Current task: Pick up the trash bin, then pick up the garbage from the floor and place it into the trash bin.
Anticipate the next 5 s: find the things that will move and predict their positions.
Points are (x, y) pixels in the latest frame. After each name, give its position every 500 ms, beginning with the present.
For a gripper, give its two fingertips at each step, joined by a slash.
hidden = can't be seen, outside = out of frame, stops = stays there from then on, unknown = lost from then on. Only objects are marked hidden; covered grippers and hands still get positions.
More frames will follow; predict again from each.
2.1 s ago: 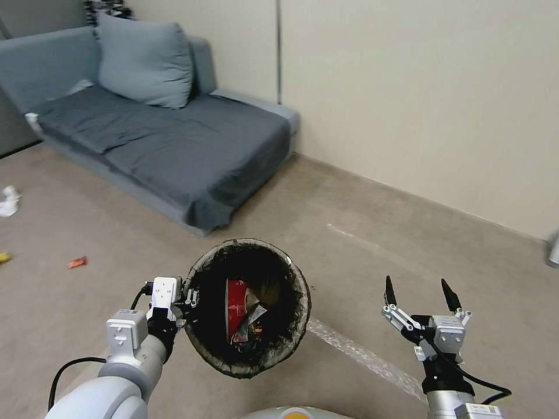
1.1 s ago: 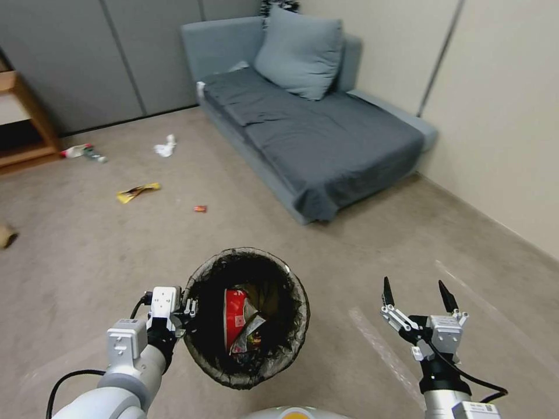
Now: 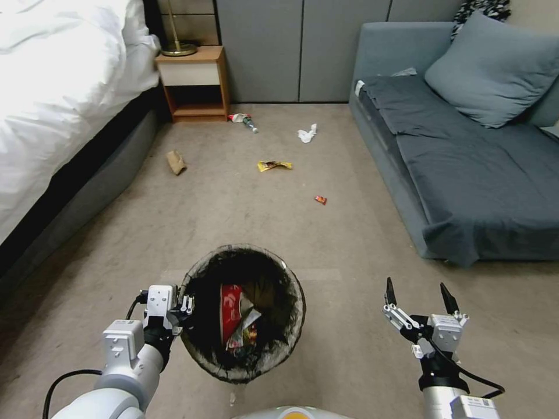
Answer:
small red candy wrapper: (321, 200) (321, 200) (324, 210) (326, 224) (328, 245) (333, 269) (338, 294) (340, 308) (342, 314) (343, 320) (343, 322)
long yellow snack wrapper: (274, 166) (276, 166) (277, 173) (276, 183) (273, 199) (276, 215) (275, 232) (275, 241) (275, 245) (275, 249) (275, 251)
robot's right gripper: (441, 285)/(390, 280) (448, 286)/(396, 279) (448, 287)/(396, 280) (445, 290)/(393, 284) (443, 290)/(392, 283) (441, 289)/(391, 283) (440, 289)/(389, 283) (433, 292)/(385, 287) (394, 310)/(357, 314) (368, 311)/(337, 316) (365, 319)/(334, 322)

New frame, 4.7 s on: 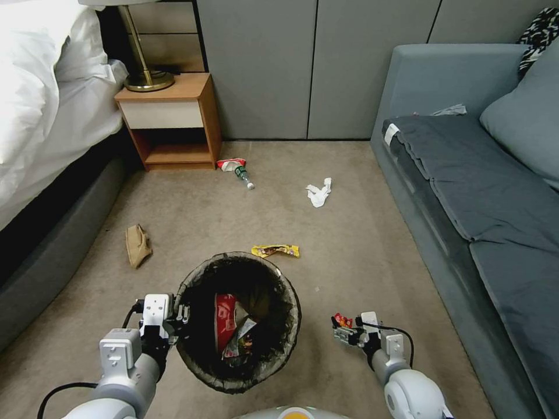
small red candy wrapper: (343, 322) (343, 322) (343, 322) (343, 322) (343, 322) (342, 322) (343, 322) (347, 312) (349, 286) (326, 229) (277, 225)
robot's left gripper: (186, 291)/(187, 291) (188, 290)/(189, 290) (190, 291)/(190, 291) (189, 291)/(190, 291) (189, 291)/(190, 291) (190, 291)/(191, 291) (190, 289)/(191, 289) (191, 285)/(192, 285) (193, 284)/(193, 285) (197, 286)/(198, 286) (197, 288)/(197, 289)
robot's right gripper: (366, 313)/(334, 317) (368, 328)/(337, 329) (367, 326)/(337, 326) (361, 323)/(332, 325) (357, 319)/(328, 321) (358, 320)/(330, 321) (349, 319)/(338, 320) (342, 320)/(342, 320) (353, 275)/(353, 275) (320, 225)/(320, 225) (266, 227)/(266, 227)

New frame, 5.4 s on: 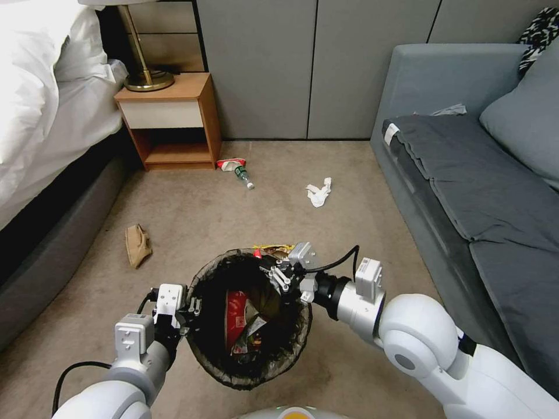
round trash bin with black liner: (250, 319) (250, 314) (251, 312) (254, 312) (252, 313) (250, 314) (249, 313) (247, 311) (246, 308) (243, 310) (242, 312)
small red candy wrapper: (259, 256) (250, 291) (264, 302) (267, 301) (265, 304) (264, 305) (264, 305) (262, 301) (261, 298) (258, 300) (257, 302)
long yellow snack wrapper: (275, 251) (275, 251) (275, 251) (275, 251) (275, 251) (276, 251) (295, 251) (303, 252) (311, 254) (314, 263) (315, 278)
robot's right gripper: (253, 257)/(253, 258) (256, 267)/(241, 286) (271, 262)/(240, 300) (295, 223)/(257, 258) (405, 189)/(355, 203) (432, 249)/(382, 252) (437, 257)/(386, 260) (438, 258)/(388, 260) (442, 262)/(391, 263) stops

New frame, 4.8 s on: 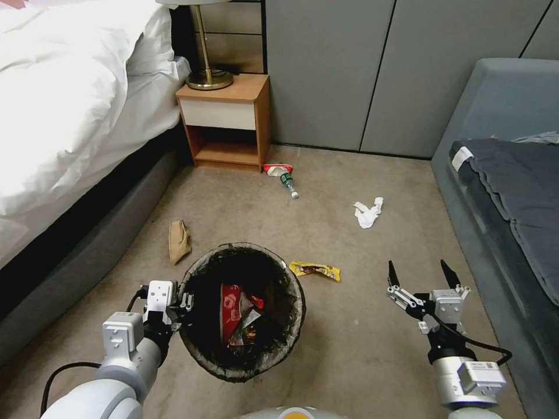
round trash bin with black liner: (242, 312) (242, 312) (240, 312) (233, 314) (222, 315) (220, 316) (219, 319) (219, 319) (219, 318) stops
small red candy wrapper: (257, 302) (256, 303) (255, 303) (249, 304) (238, 306) (235, 307) (234, 311) (234, 311) (234, 310) stops
long yellow snack wrapper: (314, 271) (317, 288) (318, 306) (319, 313) (319, 313) (319, 313) (319, 313) (318, 313) (318, 313) (315, 313) (318, 295)
robot's left gripper: (191, 280)/(192, 280) (191, 280)/(191, 280) (191, 280)/(191, 280) (183, 284)/(184, 284) (169, 287)/(170, 287) (166, 289)/(167, 289) (167, 293)/(167, 293) (166, 295)/(167, 295) (167, 292)/(168, 292) stops
robot's right gripper: (442, 262)/(391, 263) (436, 264)/(387, 266) (433, 266)/(384, 268) (394, 270)/(357, 282) (365, 274)/(338, 294) (349, 286)/(326, 305) (333, 286)/(311, 305) (330, 295)/(307, 312) (336, 303)/(314, 318) (330, 306)/(321, 312) (329, 296)/(328, 296)

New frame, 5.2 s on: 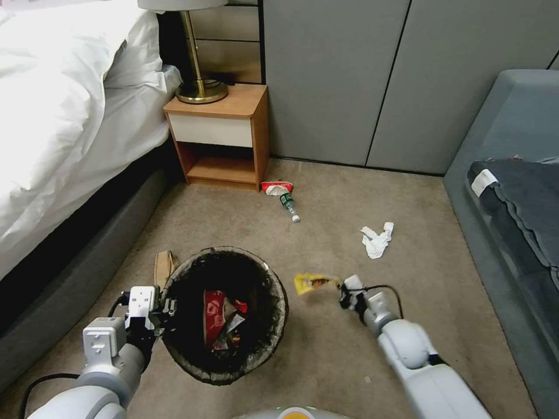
round trash bin with black liner: (224, 315) (234, 319) (236, 326) (239, 327) (241, 322) (244, 321) (245, 322) (245, 322) (242, 320) stops
small red candy wrapper: (240, 306) (248, 310) (250, 317) (253, 317) (254, 313) (257, 313) (258, 312) (258, 312) (254, 310) stops
long yellow snack wrapper: (321, 283) (339, 222) (302, 211) (257, 258) (245, 298) (251, 306) (259, 297) (265, 297) (263, 311) stops
robot's left gripper: (173, 286)/(174, 286) (184, 286)/(185, 286) (187, 290)/(187, 290) (190, 291)/(191, 291) (192, 287)/(193, 287) (194, 286)/(195, 286) (196, 287)/(196, 287) (196, 287)/(197, 287) (192, 285)/(193, 285) stops
robot's right gripper: (335, 280)/(335, 280) (358, 215)/(357, 216) (320, 196)/(320, 196) (278, 240)/(278, 240) (267, 274)/(265, 278) (275, 260)/(258, 289) (288, 245)/(260, 290) (298, 235)/(266, 276) (334, 220)/(291, 247) (343, 228)/(300, 253) (428, 226)/(377, 234)

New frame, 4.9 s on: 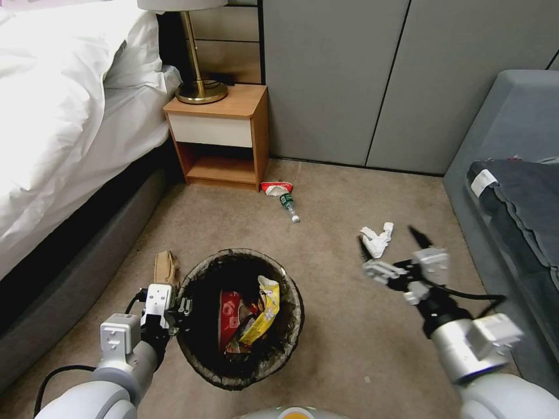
robot's right gripper: (412, 227)/(362, 237) (453, 244)/(399, 250) (465, 257)/(410, 259) (466, 259)/(411, 260) (465, 264)/(410, 264) (462, 267)/(408, 267) (460, 270)/(406, 269) (457, 272)/(404, 271) (441, 286)/(396, 282) (418, 304)/(382, 292) (428, 324)/(392, 312)

